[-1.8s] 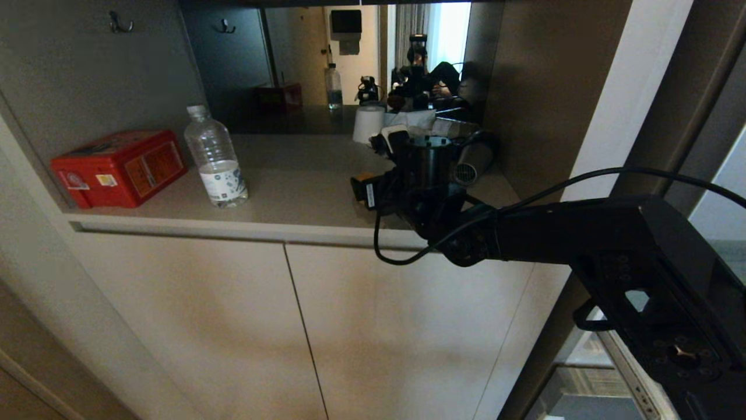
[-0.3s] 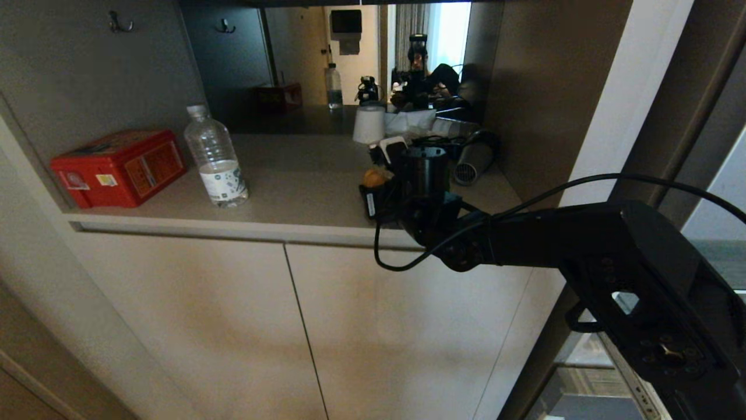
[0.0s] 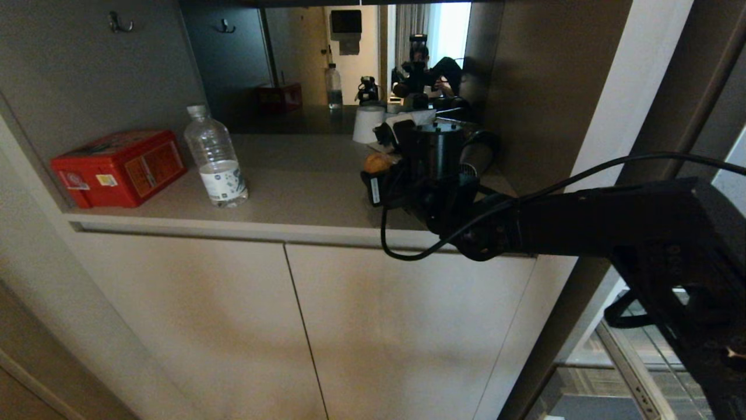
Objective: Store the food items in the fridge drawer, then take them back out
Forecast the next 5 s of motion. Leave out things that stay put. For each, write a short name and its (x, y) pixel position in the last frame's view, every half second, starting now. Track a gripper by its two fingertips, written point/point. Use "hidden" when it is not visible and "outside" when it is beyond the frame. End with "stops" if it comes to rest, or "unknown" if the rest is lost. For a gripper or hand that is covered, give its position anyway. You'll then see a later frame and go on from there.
golden bread roll: (381, 167) (414, 161) (552, 240) (677, 291) hidden hidden hidden hidden hidden hidden hidden
right gripper: (361, 174)/(392, 169) (386, 174)/(416, 165) (511, 249)/(534, 234) (640, 291)/(661, 278) outside outside outside outside outside outside outside

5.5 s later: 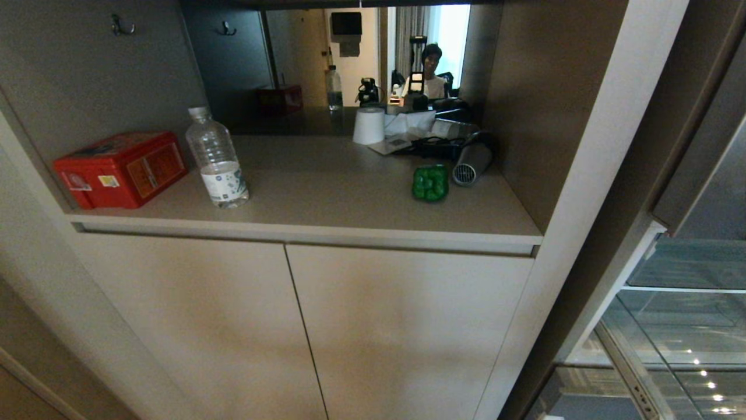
right gripper: outside outside outside outside (708, 313)/(712, 308) (620, 274)/(625, 270) (508, 237)/(513, 232) (455, 188)/(462, 184) (424, 170)/(443, 167) (410, 165)/(448, 162) (407, 171)/(453, 169)

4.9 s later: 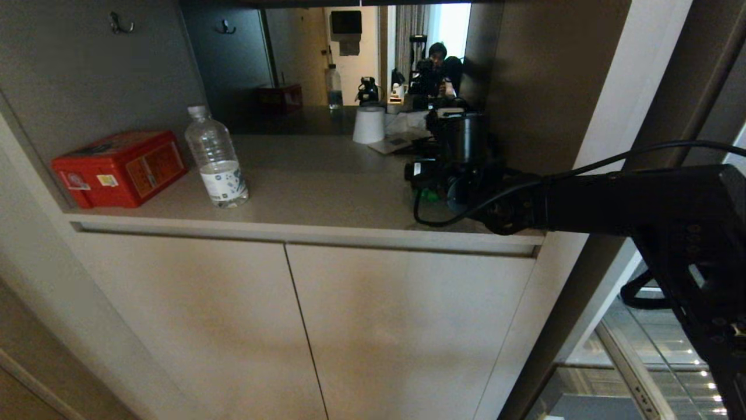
green bell pepper: (430, 183) (430, 183) (430, 183) (444, 180) (467, 175) (534, 224) (616, 293) (711, 335) hidden (740, 364) (733, 374)
right gripper: (407, 169)/(453, 167) (408, 177)/(452, 176) (411, 184)/(448, 182) (424, 186)/(459, 183) (443, 185)/(479, 180) (501, 237)/(540, 224) (573, 308)/(614, 284) outside outside (724, 355)/(745, 376) (719, 355)/(744, 380)

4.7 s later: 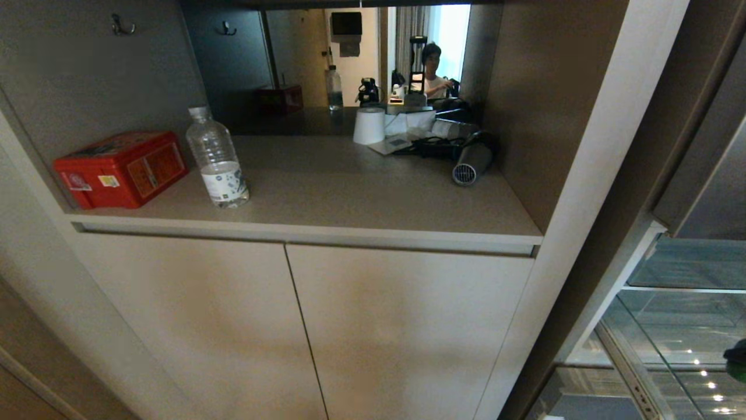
golden bread roll: hidden hidden hidden hidden hidden hidden hidden hidden (742, 355) (726, 334) (709, 313)
green bell pepper: (740, 364) (729, 379) (710, 384) (697, 384) (695, 384) (695, 384) (695, 384) (672, 356) (634, 310) hidden hidden
clear plastic fridge drawer: (692, 366) (692, 366) (692, 366) (692, 366) (692, 366) (692, 366) (692, 366) (688, 361) (685, 354) (683, 340) (681, 326)
right gripper: (724, 355)/(745, 376) (716, 355)/(744, 383) outside outside outside outside outside outside outside outside (720, 322)/(725, 318)

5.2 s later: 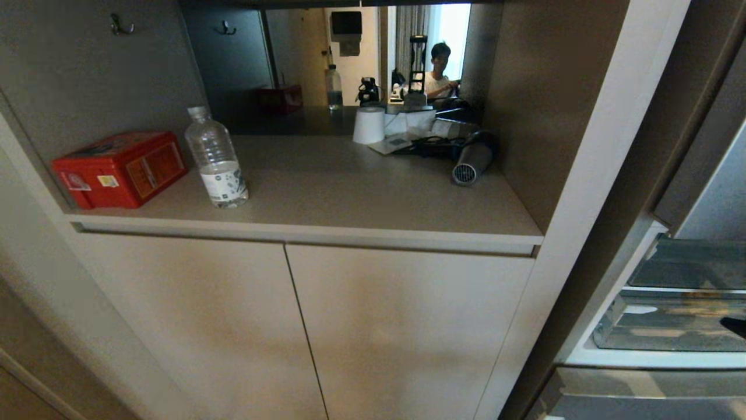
golden bread roll: (703, 304) (703, 304) (703, 304) (703, 304) (703, 304) (689, 299) (638, 282) (522, 252) (421, 235) (387, 233) (387, 233)
green bell pepper: hidden hidden hidden hidden hidden hidden hidden (403, 231) (355, 233) (318, 234) (318, 234)
clear plastic fridge drawer: (680, 321) (680, 321) (680, 321) (680, 321) (680, 321) (673, 316) (639, 298) (520, 267) (415, 252) (378, 251) (378, 251)
right gripper: (720, 322)/(725, 318) outside (696, 373)/(702, 370) outside outside outside outside outside outside outside outside

